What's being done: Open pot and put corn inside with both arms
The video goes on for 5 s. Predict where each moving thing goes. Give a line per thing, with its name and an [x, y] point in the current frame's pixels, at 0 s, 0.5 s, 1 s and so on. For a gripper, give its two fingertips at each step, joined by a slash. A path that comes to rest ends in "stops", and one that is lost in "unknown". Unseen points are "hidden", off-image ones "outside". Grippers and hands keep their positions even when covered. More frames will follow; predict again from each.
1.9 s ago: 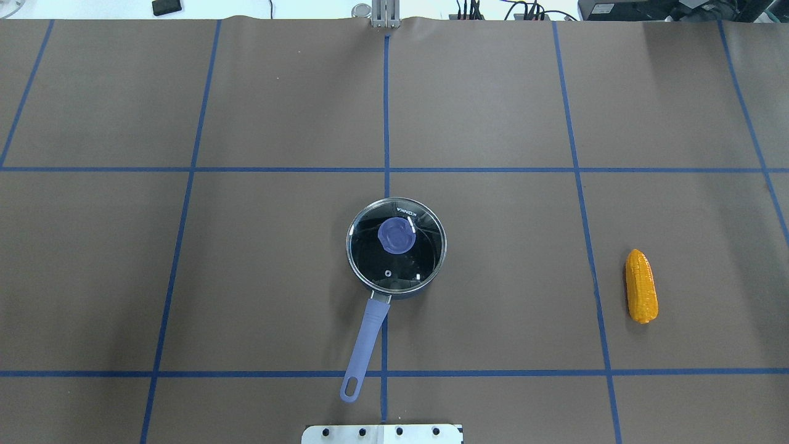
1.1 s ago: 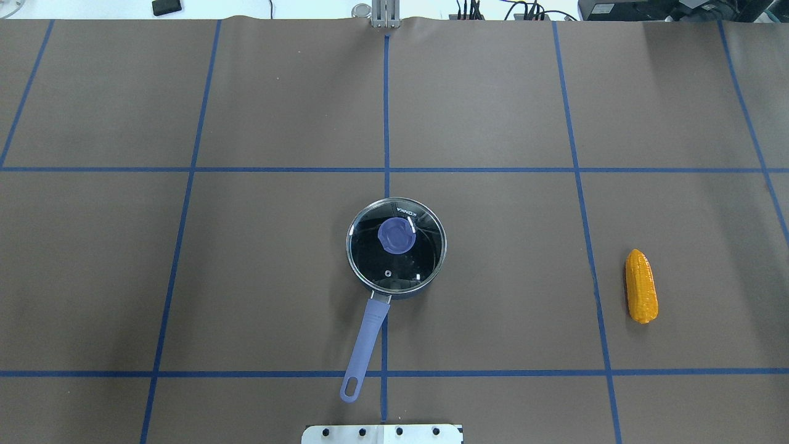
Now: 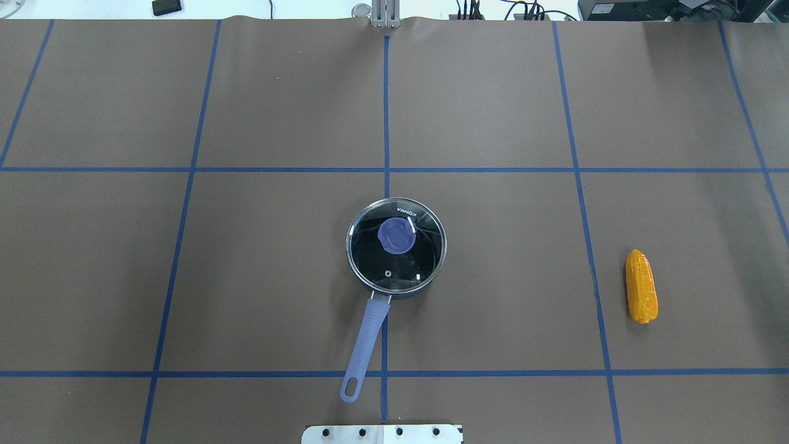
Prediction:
robot's left gripper: outside outside/[11, 77] [117, 96]/[164, 91] [259, 145]/[312, 140] [356, 196]/[410, 193] [368, 226]/[420, 225] [370, 234]/[422, 233] [373, 239]/[424, 238] [375, 236]/[425, 235] [383, 236]/[421, 235] [383, 233]/[421, 232]
robot's right gripper: outside outside [766, 114]/outside [762, 117]/outside [762, 118]/outside [763, 120]/outside stops

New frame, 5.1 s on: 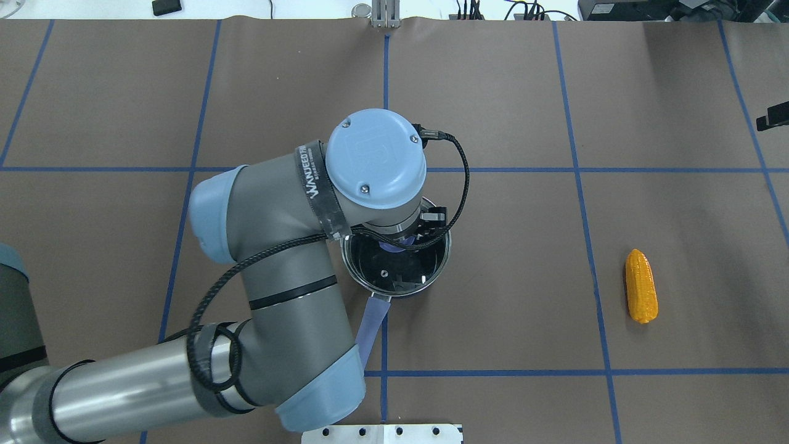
glass lid with blue knob: [397, 243] [296, 228] [188, 203] [106, 206] [38, 215] [26, 246] [17, 264] [22, 262] [28, 259] stops
robot's left gripper: [375, 232]/[414, 233] [274, 211]/[314, 221] [165, 182]/[202, 198] [49, 174]/[81, 195] [25, 195]/[49, 215] [8, 231]/[30, 249] outside/[19, 268] [7, 244]/[30, 261] [13, 228]/[44, 253] outside outside
robot's right gripper: [760, 124]/outside [757, 126]/outside [727, 135]/[774, 135] [704, 147]/[750, 147] [702, 148]/[749, 147] [702, 149]/[748, 147] [701, 149]/[748, 148] [701, 149]/[748, 148] [699, 149]/[746, 147] [671, 170]/[716, 170] [635, 225]/[682, 224]

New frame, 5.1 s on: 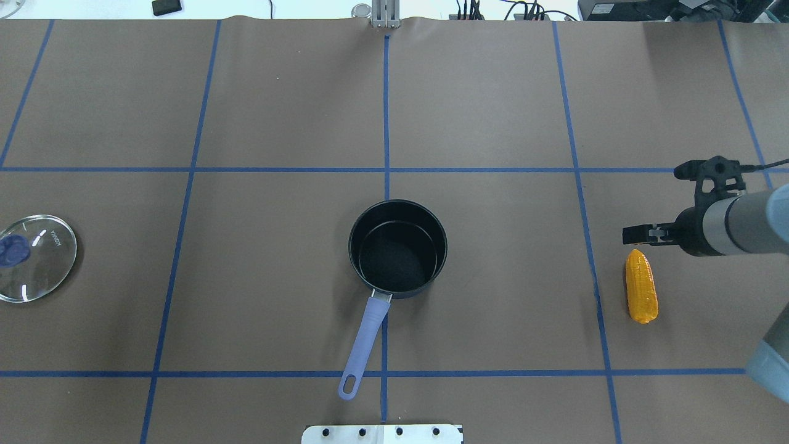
yellow corn cob: [641, 286] [642, 286] [644, 286] [643, 286] [638, 284] [551, 223] [457, 210] [399, 232] [408, 252] stops
robot's right gripper: [624, 238]/[671, 237] [615, 274]/[661, 275] [630, 285]/[674, 284] [621, 281]/[654, 280] [618, 276]/[636, 276] [534, 214]/[554, 216] [438, 198]/[459, 200] [380, 216]/[406, 219] [375, 192]/[427, 197] [508, 94]/[560, 91] [705, 71]/[755, 57]

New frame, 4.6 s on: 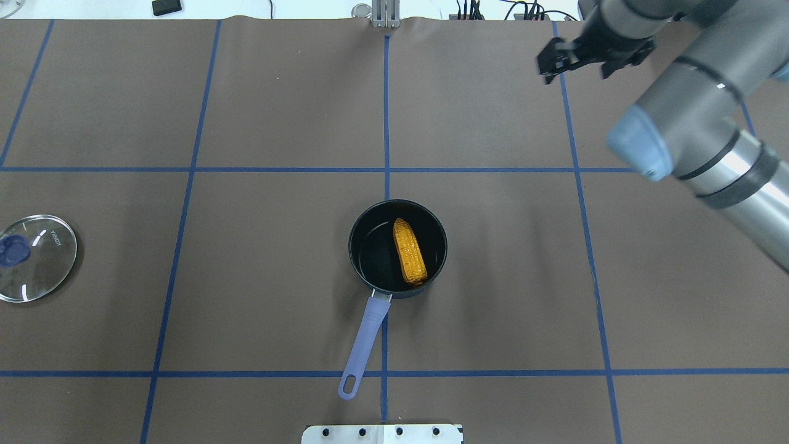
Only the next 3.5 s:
robot's right gripper: [547, 80]/[600, 75] [735, 79]/[785, 65] outside outside stops

